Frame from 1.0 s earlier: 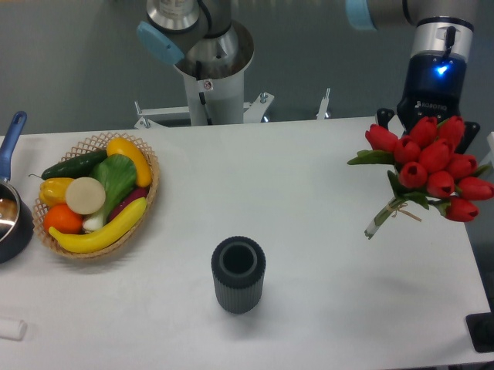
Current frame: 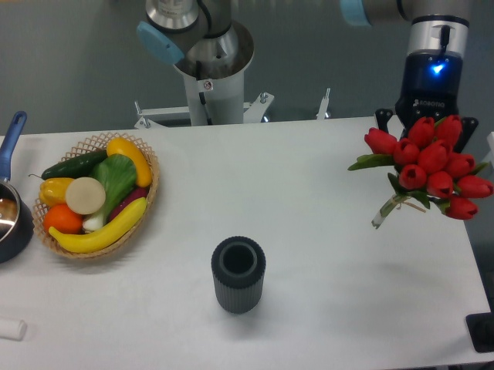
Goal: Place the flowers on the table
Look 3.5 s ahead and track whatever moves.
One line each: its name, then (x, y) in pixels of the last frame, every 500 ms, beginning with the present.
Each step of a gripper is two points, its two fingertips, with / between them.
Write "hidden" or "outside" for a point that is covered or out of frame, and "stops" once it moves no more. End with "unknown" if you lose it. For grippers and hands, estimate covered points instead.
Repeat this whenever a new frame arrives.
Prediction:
red tulip bouquet: (426, 169) (404, 178) (373, 208) (357, 226) (346, 245) (335, 265) (333, 269) (333, 269)
gripper: (430, 183)/(399, 179) (417, 182)/(388, 180) (387, 206)/(361, 203) (373, 216)/(349, 212) (364, 227)/(342, 221) (357, 247)/(337, 240) (398, 242)/(353, 230) (420, 207)/(375, 194)

